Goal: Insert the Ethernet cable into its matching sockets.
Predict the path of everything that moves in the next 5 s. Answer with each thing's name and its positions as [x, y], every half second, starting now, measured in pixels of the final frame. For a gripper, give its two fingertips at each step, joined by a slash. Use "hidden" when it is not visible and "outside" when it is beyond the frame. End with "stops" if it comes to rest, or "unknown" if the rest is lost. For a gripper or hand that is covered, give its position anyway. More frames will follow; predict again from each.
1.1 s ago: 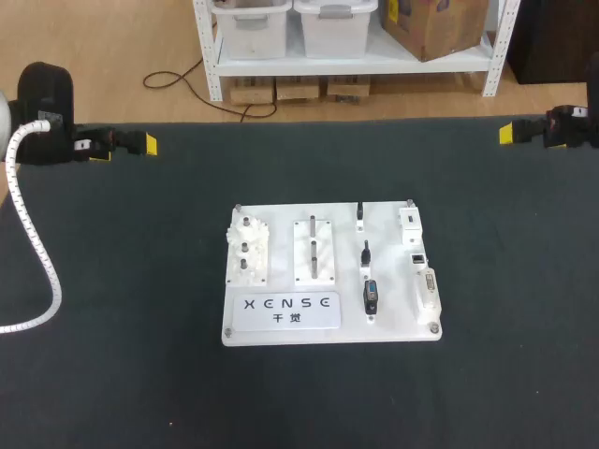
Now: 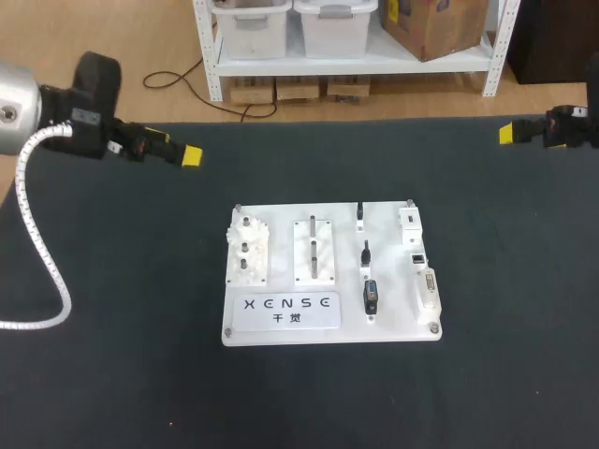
robot's left gripper: [164, 142]/[195, 156] [223, 170]/[228, 204] [255, 194]/[238, 244] [272, 213]/[265, 261] [287, 225]/[288, 273] stops
robot's right gripper: [504, 139]/[544, 142] [504, 139]/[544, 142] [503, 139]/[544, 142] [504, 139]/[544, 142] [504, 139]/[544, 142] [497, 140]/[538, 144] [388, 179]/[435, 184] [350, 228]/[404, 224] [352, 253]/[409, 244] [346, 257]/[404, 248] [354, 255]/[389, 250]

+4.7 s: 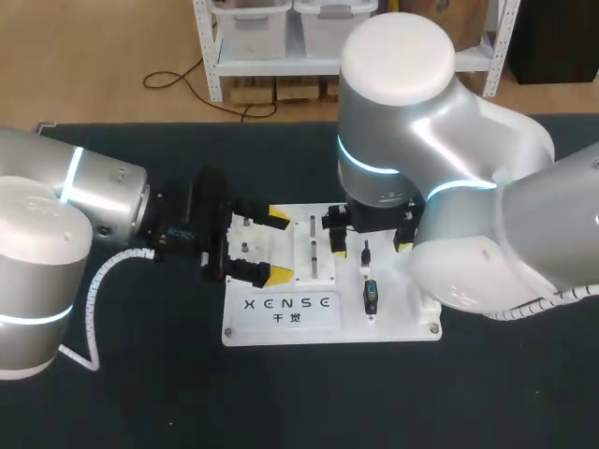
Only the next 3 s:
black Ethernet plug: [366, 254] [366, 254] [367, 254] [377, 235] [416, 240] [423, 243] [420, 245]
robot's right gripper: [347, 254]/[399, 247] [356, 255]/[386, 251] [364, 252]/[372, 251] [374, 234]/[382, 233] [414, 239]/[422, 238] [420, 243]/[428, 242] [417, 244]/[425, 243]

